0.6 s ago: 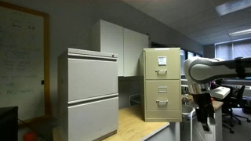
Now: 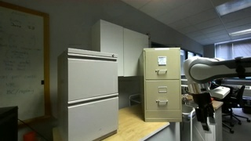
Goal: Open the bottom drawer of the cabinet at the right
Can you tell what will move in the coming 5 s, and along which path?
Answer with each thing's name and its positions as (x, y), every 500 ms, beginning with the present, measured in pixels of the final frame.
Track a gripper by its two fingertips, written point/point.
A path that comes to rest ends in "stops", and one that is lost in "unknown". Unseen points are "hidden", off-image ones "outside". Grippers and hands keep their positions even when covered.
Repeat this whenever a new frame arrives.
gripper: (213, 123)/(207, 130) (213, 123)/(207, 130) (199, 111)/(194, 118) (177, 98)/(175, 106) (161, 93)/(161, 100) (158, 91)/(158, 97) (160, 93)/(161, 98) (160, 98)/(160, 103) (165, 99)/(165, 104) (164, 101)/(164, 106) (163, 101)/(163, 105)

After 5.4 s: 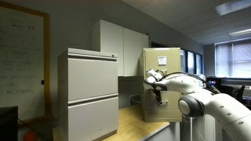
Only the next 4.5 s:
gripper: (161, 101)/(161, 104) (162, 101)/(162, 106) (162, 101)/(162, 106) (162, 101)/(162, 106) (162, 101)/(162, 107) (163, 101)/(162, 109) (163, 101)/(162, 106) (161, 101)/(161, 102) (152, 104)/(152, 104) (149, 98)/(149, 100)

